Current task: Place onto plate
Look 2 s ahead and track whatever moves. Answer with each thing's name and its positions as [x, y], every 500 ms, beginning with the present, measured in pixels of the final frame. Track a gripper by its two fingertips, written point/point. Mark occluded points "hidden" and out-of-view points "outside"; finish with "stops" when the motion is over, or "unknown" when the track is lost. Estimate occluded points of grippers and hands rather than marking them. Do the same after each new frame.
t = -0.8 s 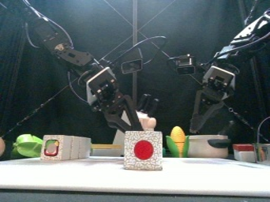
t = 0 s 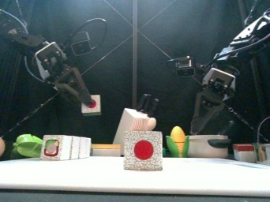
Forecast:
red-centered sushi piece: [91, 105] [69, 107] [49, 128] hidden hidden
robot's left gripper: [103, 107]/[100, 101] [71, 104]/[73, 99] [49, 126]/[54, 124] [45, 137]/[50, 136] [50, 140]/[57, 139]

